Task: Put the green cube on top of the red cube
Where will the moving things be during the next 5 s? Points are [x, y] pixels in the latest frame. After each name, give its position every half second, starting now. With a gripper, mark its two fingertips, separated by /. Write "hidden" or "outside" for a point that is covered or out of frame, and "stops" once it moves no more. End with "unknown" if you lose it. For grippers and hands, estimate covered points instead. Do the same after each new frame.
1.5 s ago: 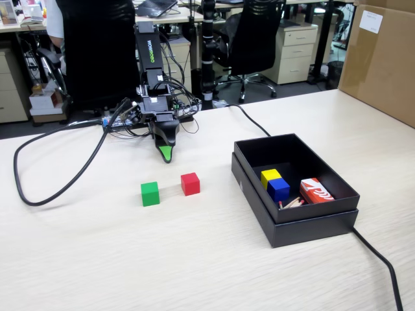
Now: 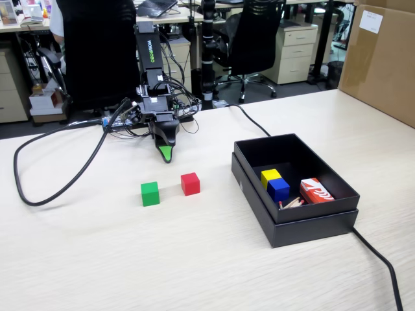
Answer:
green cube: [150, 194] [150, 194] [150, 194] [150, 194] [150, 194] [150, 194] [150, 194] [150, 194] [150, 194] [162, 179] [174, 165]
black robot gripper: [172, 145]/[167, 162] [172, 145]/[167, 162] [172, 145]/[167, 162] [172, 145]/[167, 162] [171, 143]/[165, 153] [157, 164]/[153, 163] [141, 190]/[139, 179] [152, 201]/[148, 190] [149, 205]/[148, 192] [160, 191]/[159, 178] [172, 176]/[171, 164]

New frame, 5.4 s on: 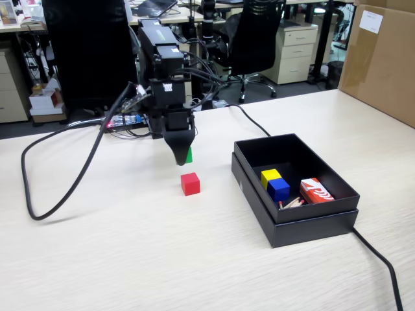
green cube: [183, 153] [186, 161] [189, 169] stops
black robot gripper: [181, 165]/[180, 153] [185, 173]/[183, 161] [189, 181]/[187, 168] [189, 182]/[187, 170] [189, 183]/[187, 170] [189, 183]/[187, 170] [189, 188]/[185, 172] [187, 172]/[181, 161] [182, 149]/[174, 142] [176, 138]/[167, 136] [176, 150]/[167, 151]

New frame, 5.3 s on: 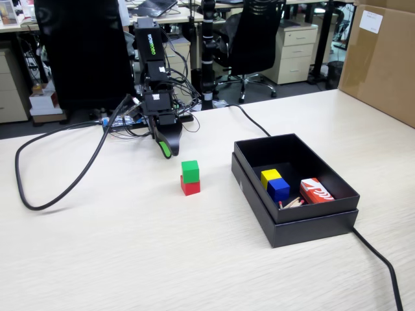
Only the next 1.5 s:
black robot gripper: [176, 155]/[168, 158] [175, 153]/[168, 159] [173, 150]/[167, 160] [172, 148]/[167, 161]

